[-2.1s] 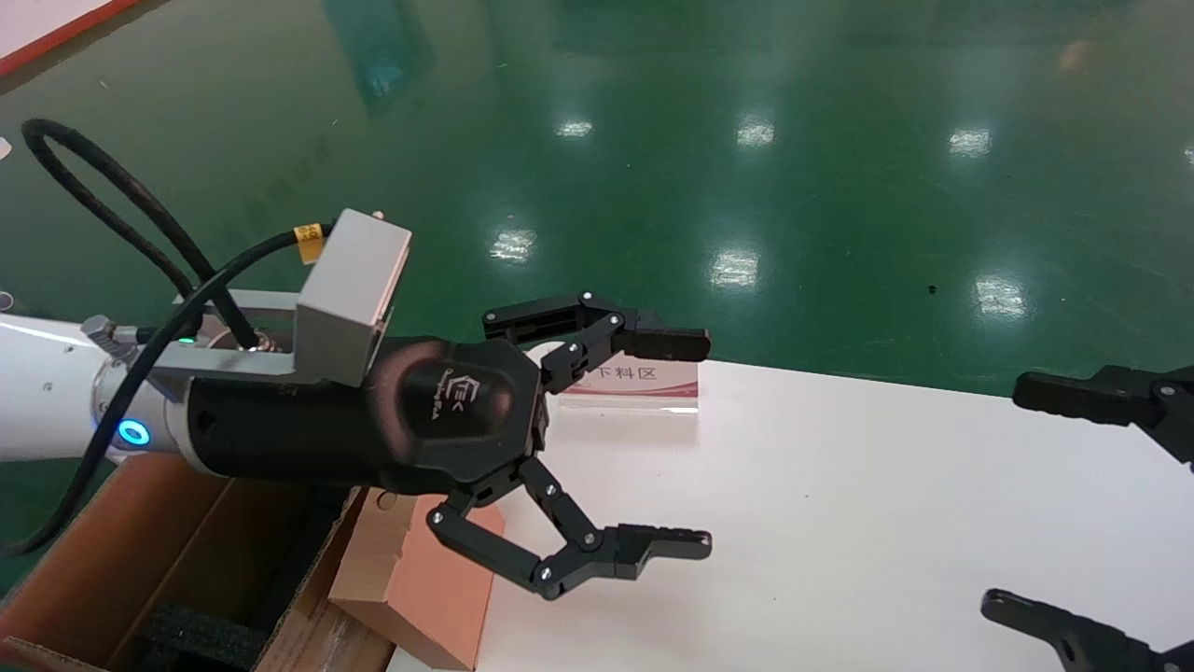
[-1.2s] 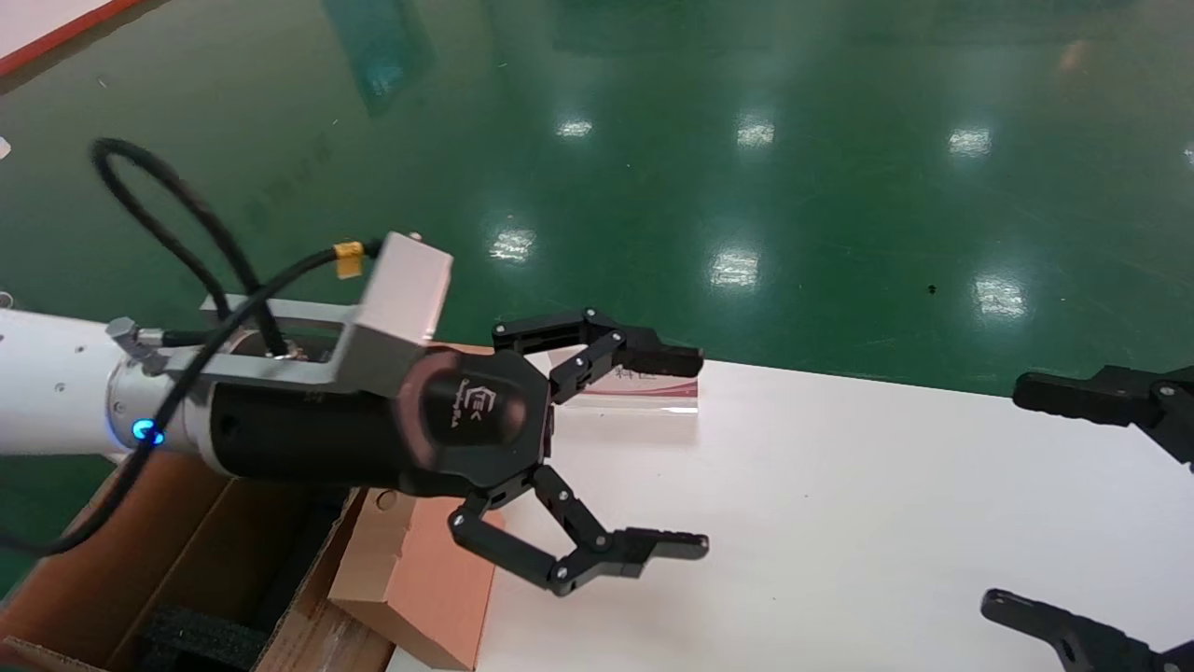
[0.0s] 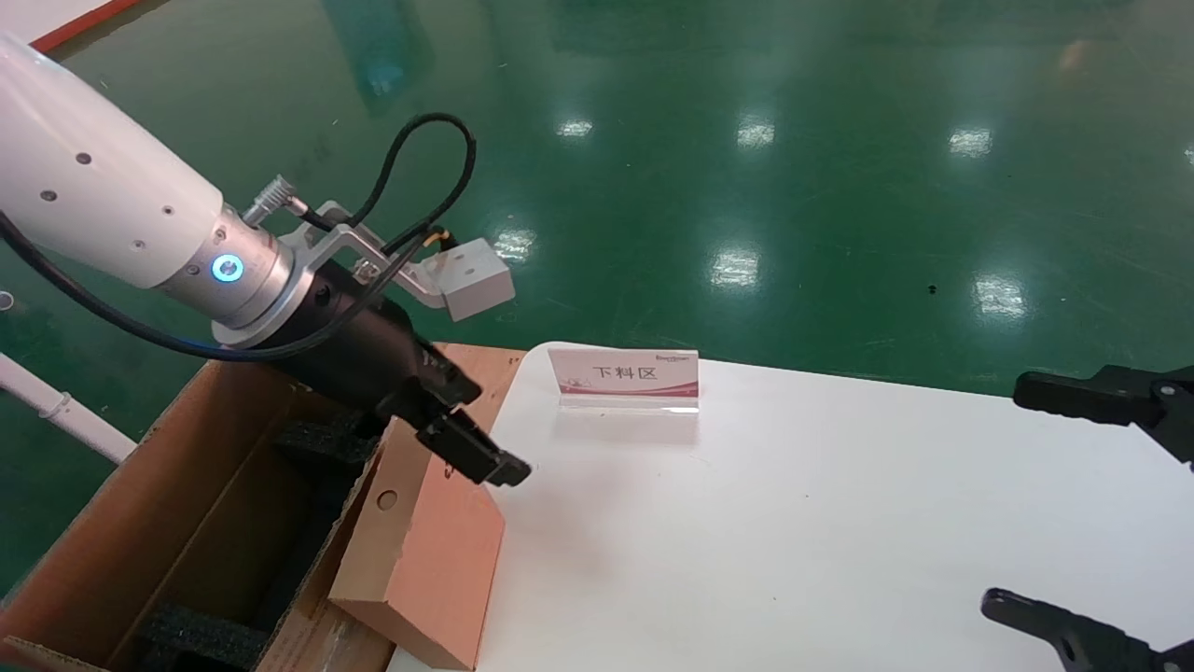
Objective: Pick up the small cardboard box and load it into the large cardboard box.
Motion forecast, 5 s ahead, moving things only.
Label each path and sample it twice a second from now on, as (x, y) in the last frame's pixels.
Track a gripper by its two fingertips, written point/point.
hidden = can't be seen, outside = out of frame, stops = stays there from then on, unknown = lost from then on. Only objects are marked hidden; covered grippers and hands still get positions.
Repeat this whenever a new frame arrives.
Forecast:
robot's left gripper: (522, 475)/(493, 406) (441, 509)/(402, 442) (407, 545)/(359, 482) (417, 553)/(366, 492) (416, 557)/(365, 496) (416, 555)/(364, 494) (415, 559)/(365, 501) (420, 561)/(371, 505) (424, 564)/(376, 508) (423, 562)/(382, 515) (419, 547)/(396, 521)
robot's right gripper: (995, 612)/(1017, 387) (995, 612)/(1017, 387) (995, 612)/(1016, 387) (995, 612)/(1016, 387) (996, 612)/(1017, 387) (996, 612)/(1017, 386) (996, 611)/(1017, 386) (996, 611)/(1017, 386) (996, 611)/(1017, 386) (990, 602)/(1011, 390) (968, 560)/(985, 411)

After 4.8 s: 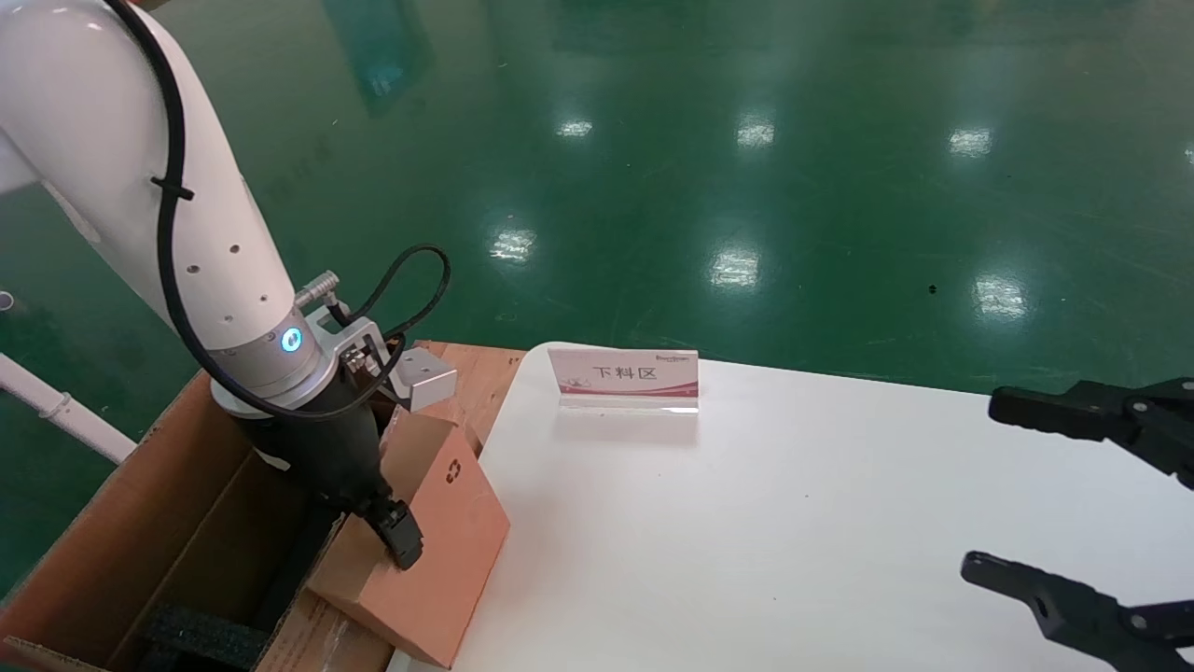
small cardboard box: (414, 538) (424, 515) (305, 465) (186, 416) (130, 443) (141, 483) (158, 494) (160, 491) (159, 485) (158, 485) (167, 496)
robot's left gripper: (419, 558)/(389, 523) (424, 492)/(407, 472) (332, 307)/(314, 289) (166, 342)/(148, 323) (88, 467)/(71, 450) (133, 487)/(115, 474) (159, 497)/(141, 486) (160, 490)/(142, 479) (155, 484)/(138, 473) (154, 483)/(138, 472) (164, 495)/(151, 486)
robot's right gripper: (978, 581)/(997, 400) (957, 525)/(969, 434) (953, 488)/(957, 464) (954, 481)/(955, 470) (953, 486)/(956, 466) (956, 519)/(966, 438) (976, 576)/(994, 402) (993, 607)/(1014, 388) stops

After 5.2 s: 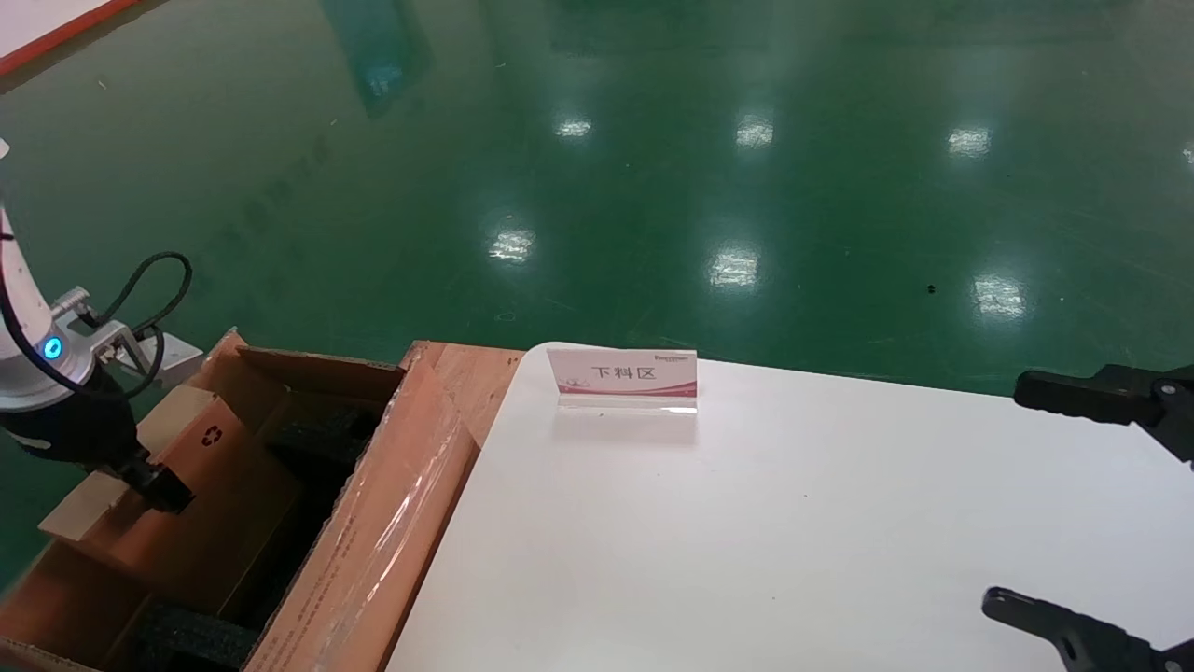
small cardboard box: (173, 502) (175, 521) (178, 525) (221, 545) (274, 569) stops
robot's left gripper: (164, 506)/(151, 498) (166, 525)/(153, 517) (169, 528)/(150, 516) (195, 522)/(157, 497) (289, 468)/(246, 431) (363, 443)/(326, 399) (491, 476)/(470, 413) (625, 533)/(619, 441) (716, 572)/(720, 441) (712, 556)/(717, 390) (690, 545)/(694, 371)

